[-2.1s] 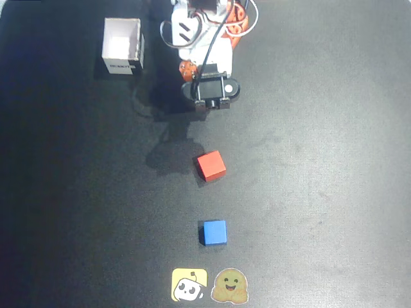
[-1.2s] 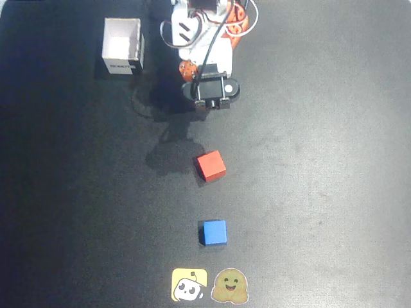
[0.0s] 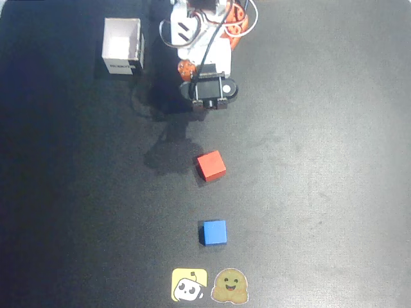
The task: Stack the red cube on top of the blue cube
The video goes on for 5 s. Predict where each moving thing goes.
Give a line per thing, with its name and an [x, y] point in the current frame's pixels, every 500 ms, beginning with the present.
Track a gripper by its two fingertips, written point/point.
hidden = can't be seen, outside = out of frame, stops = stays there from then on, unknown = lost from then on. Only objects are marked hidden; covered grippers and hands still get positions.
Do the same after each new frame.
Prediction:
gripper: [207, 102]/[207, 102] [206, 100]/[206, 100] [209, 129]/[209, 129] [210, 129]/[209, 129] [207, 128]/[207, 128] [211, 128]/[210, 128] [214, 135]/[214, 135] [218, 140]/[214, 142] [227, 146]/[209, 152] [228, 158]/[208, 166] [228, 164]/[215, 168]

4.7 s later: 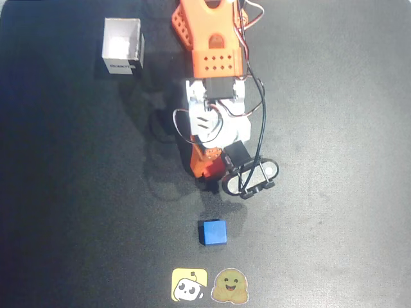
red cube: [213, 166] [216, 165] [215, 179] [214, 193] [213, 212] [216, 223] [216, 227] [216, 228] [214, 229] stops
gripper: [228, 162]/[208, 168] [227, 162]/[215, 166] [216, 158]/[203, 158] [222, 186]/[208, 186] [225, 213]/[211, 213] [230, 225]/[216, 224] [230, 229]/[216, 228] [230, 232]/[216, 231] [227, 234]/[213, 233] [227, 237]/[212, 235] [227, 240]/[204, 238]

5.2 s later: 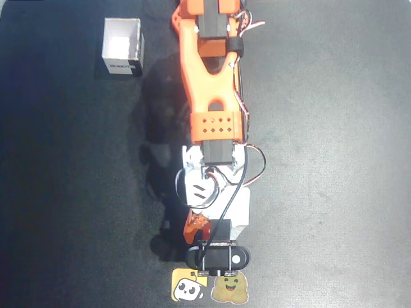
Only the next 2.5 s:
gripper: [228, 243]/[203, 240] [228, 247]/[203, 246] [211, 206]/[204, 206] [201, 145]/[200, 145] [204, 120]/[204, 120] [206, 101]/[206, 101]

